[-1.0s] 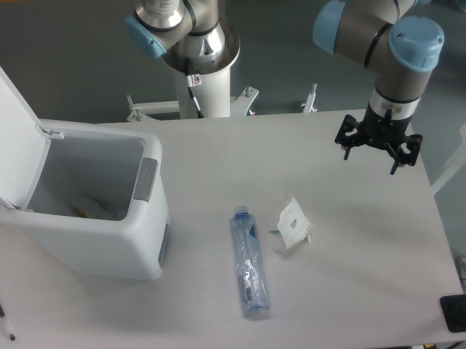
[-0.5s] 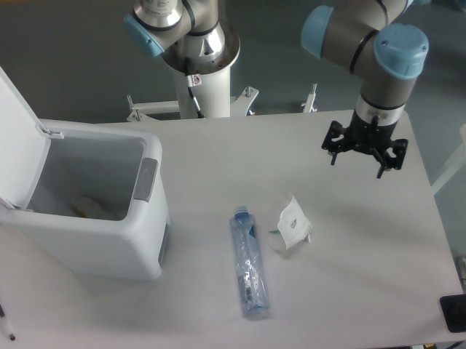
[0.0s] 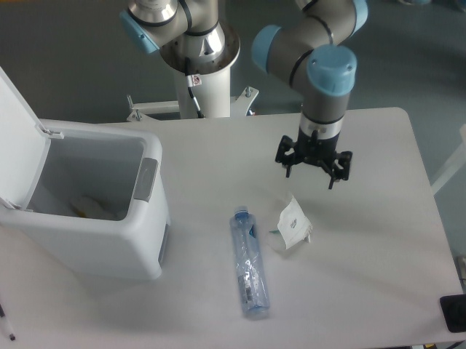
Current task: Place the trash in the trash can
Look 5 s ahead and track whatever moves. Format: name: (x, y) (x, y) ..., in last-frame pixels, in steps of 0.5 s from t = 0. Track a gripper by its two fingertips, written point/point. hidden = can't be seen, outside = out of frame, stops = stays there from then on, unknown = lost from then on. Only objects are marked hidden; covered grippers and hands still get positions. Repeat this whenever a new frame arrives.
white plastic wrapper: (291, 225) (291, 225) (293, 228) (275, 224) (240, 210) (198, 197) (110, 191) (94, 201) (104, 207) stops
gripper: (328, 184)/(289, 174) (315, 210)/(276, 201) (306, 227)/(281, 220) (305, 233)/(305, 233) (304, 233)/(304, 233) (219, 184)/(219, 184) (93, 173)/(93, 173) (120, 169)/(63, 150) (277, 232)/(224, 234) (318, 270)/(276, 282) (296, 275)/(255, 285)

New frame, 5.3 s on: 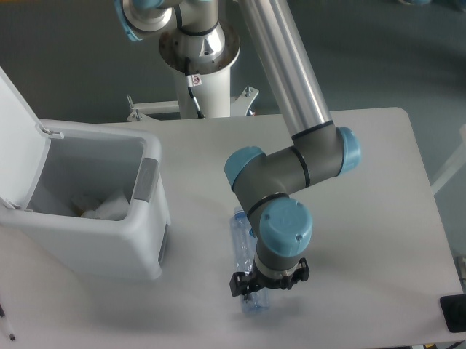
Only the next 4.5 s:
clear plastic bottle: (250, 262) (248, 262) (240, 258) (223, 246) (205, 234) (142, 209) (109, 193) (100, 185) stops
gripper: (286, 285)/(246, 293) (280, 293)/(241, 301) (266, 297)/(249, 300) (267, 299)/(255, 302) (246, 280)/(225, 279) (155, 228)/(129, 218) (69, 228)/(41, 213) (91, 216)/(28, 180) (270, 232)/(212, 223) (376, 198)/(328, 200)

